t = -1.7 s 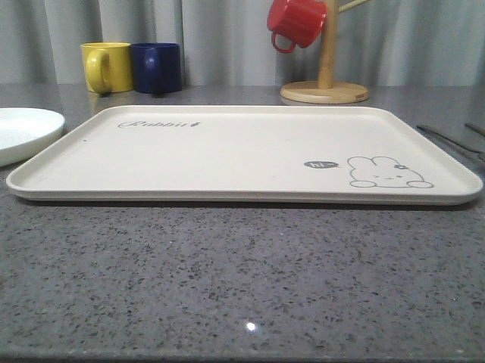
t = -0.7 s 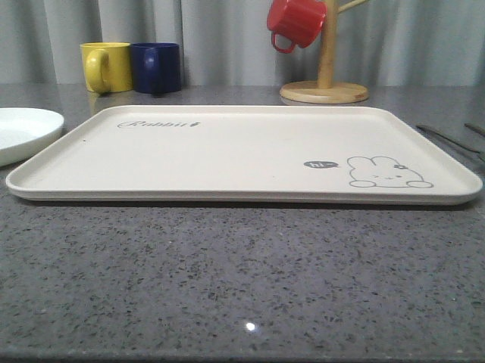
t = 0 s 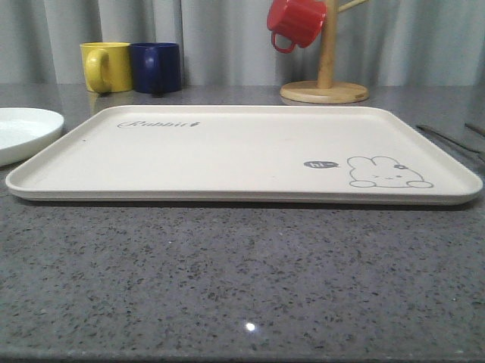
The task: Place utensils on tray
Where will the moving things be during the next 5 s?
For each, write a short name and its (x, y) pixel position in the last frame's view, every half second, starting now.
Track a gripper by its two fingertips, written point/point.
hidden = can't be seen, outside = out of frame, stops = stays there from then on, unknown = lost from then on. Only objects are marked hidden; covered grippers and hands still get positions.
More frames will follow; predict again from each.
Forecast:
white plate: (26, 135) (26, 135) (26, 135) (26, 135) (27, 136) (23, 108) (69, 92) (151, 95) (159, 111) (167, 128) (173, 141)
robot's left gripper: outside outside outside outside outside outside outside (32, 4)/(34, 4) (70, 62)/(71, 62) (59, 59)/(86, 53) outside

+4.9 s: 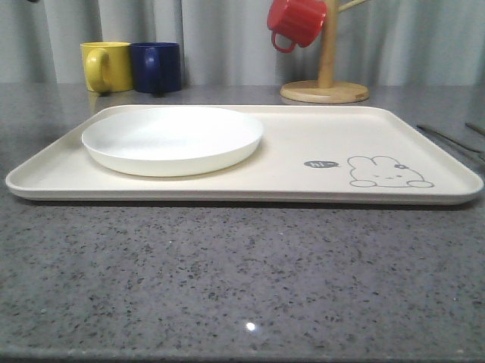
metal fork: (455, 141) (455, 141) (455, 141) (455, 141) (455, 141) (455, 141) (455, 141) (455, 141) (454, 118) (430, 94) (381, 118)
robot's right gripper: outside outside outside outside outside outside (464, 75)/outside (436, 130)/(475, 133) (451, 129)/(457, 130) (403, 56)/(409, 57) (315, 93)/(321, 94)

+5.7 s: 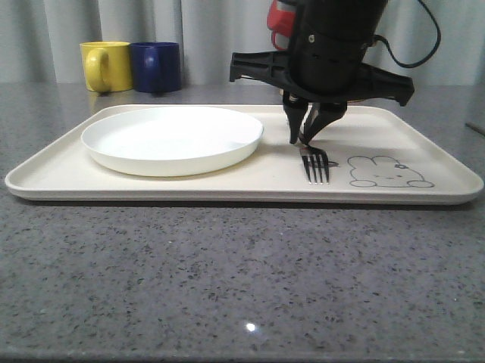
metal chopsticks: (477, 129) (477, 129) (477, 129) (477, 129) (477, 129) (479, 129) (462, 67) (385, 115) (353, 148) (352, 157) (352, 157)
robot's right gripper: (287, 123)/(296, 125) (277, 102)/(307, 109) (412, 9)/(449, 8) outside outside outside (467, 56)/(478, 57) (340, 81)/(348, 83) (332, 123)/(341, 126) (323, 121)/(350, 129) (438, 59)/(471, 66)

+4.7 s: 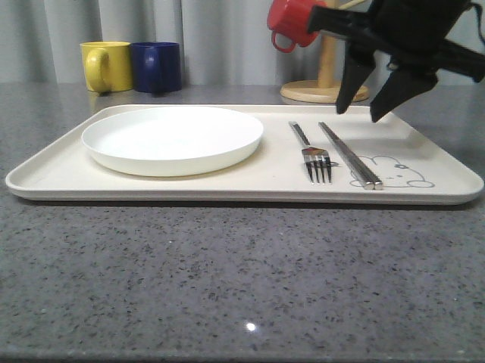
metal spoon: hidden hidden hidden hidden hidden (464, 47) (420, 118) (406, 154) (405, 158) stops
robot's right gripper: (334, 96)/(362, 106) outside outside outside outside outside (386, 90)/(391, 91) (373, 125)/(382, 126) (370, 97)/(400, 101) outside outside

